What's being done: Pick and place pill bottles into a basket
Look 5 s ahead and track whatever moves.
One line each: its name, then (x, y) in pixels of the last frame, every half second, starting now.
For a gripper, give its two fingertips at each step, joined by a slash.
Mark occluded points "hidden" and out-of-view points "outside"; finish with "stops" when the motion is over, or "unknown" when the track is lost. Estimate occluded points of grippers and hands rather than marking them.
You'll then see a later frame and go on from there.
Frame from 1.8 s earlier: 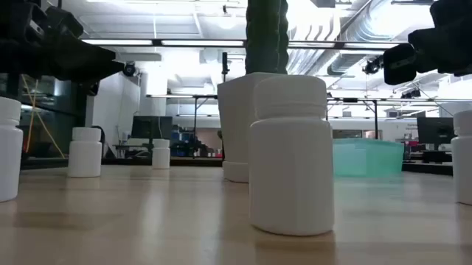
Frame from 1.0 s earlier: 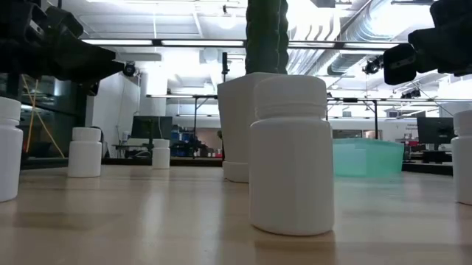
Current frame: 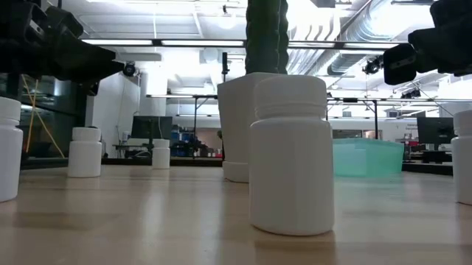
robot's left gripper: (128, 61)/(118, 47) (128, 61)/(118, 47) (128, 61)/(118, 47) (128, 61)/(118, 47) (128, 61)/(118, 47) (128, 61)/(119, 47) (128, 64)/(121, 45) (128, 63)/(121, 44) (130, 44)/(128, 35) (130, 46)/(128, 35) (131, 57)/(130, 45)
robot's right gripper: (413, 37)/(413, 37) (413, 37)/(413, 37) (413, 37)/(413, 37) (413, 37)/(413, 37) (397, 44)/(397, 44) (367, 56)/(367, 56) (362, 57)/(362, 57) (358, 70)/(358, 70) (361, 40)/(361, 41) outside outside

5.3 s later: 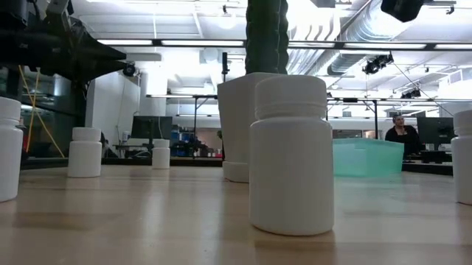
robot's left gripper: (131, 59)/(130, 47) (130, 59)/(130, 47) (129, 65)/(129, 54) (130, 64)/(129, 53) (130, 64)/(129, 53) (130, 64)/(129, 53) (129, 68)/(129, 57) stops
robot's right gripper: outside outside outside outside (468, 27)/(447, 54) (453, 34)/(415, 69) outside/(422, 94) outside/(446, 140) outside/(457, 158) outside/(457, 162) outside/(460, 162)

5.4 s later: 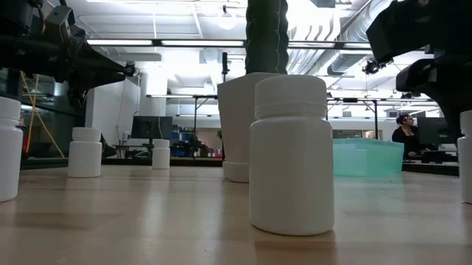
white pill bottle: (471, 158) (470, 110) (398, 45) (367, 51) (360, 69) (353, 87) (352, 109) (346, 118) (342, 131) (343, 140) hidden
robot's right gripper: outside outside/(468, 118) (396, 49)/(391, 58) (362, 54)/(364, 58) (337, 68)/(341, 70) (344, 87)/(352, 89) (345, 112)/(352, 113) (340, 116)/(347, 117) (338, 129)/(345, 131) (338, 138)/(345, 138) (341, 150)/(347, 149)

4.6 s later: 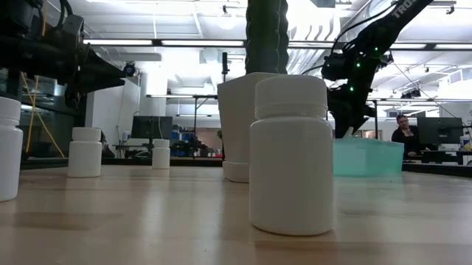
robot's right gripper: (338, 139)/(344, 139) (341, 150)/(347, 149) (344, 151)/(350, 150) (343, 150)/(350, 150) (329, 134)/(336, 134) (307, 108)/(310, 113) (308, 63)/(309, 69) (309, 4)/(309, 12) outside outside outside

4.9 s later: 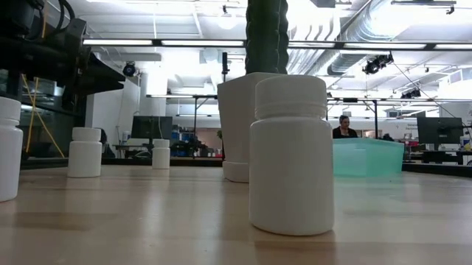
white pill bottle: (291, 155) (291, 155) (291, 155) (291, 155) (291, 155) (291, 155) (291, 155) (290, 155) (297, 153) (305, 151) hidden
robot's right gripper: outside outside outside outside/(293, 50) (314, 39)/(261, 91) (303, 103)/(253, 131) (306, 98)/(256, 125) (293, 109)/(254, 127) (301, 119)/(267, 133) (297, 116)/(275, 131) (299, 109)/(282, 123)

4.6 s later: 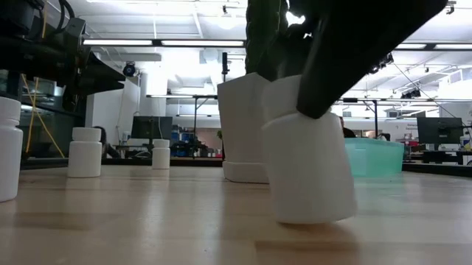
white pill bottle: (306, 150) hidden hidden (352, 16) (350, 40) (334, 67) (326, 99) (327, 124) (331, 140) hidden hidden
robot's right gripper: (302, 115)/(280, 129) (300, 86)/(283, 104) outside (354, 9)/(351, 17) (345, 33)/(345, 37) (330, 61)/(331, 63) (322, 92)/(323, 95) (323, 116)/(324, 118) (324, 133)/(327, 133) (324, 136)/(328, 136) (323, 145)/(328, 145)

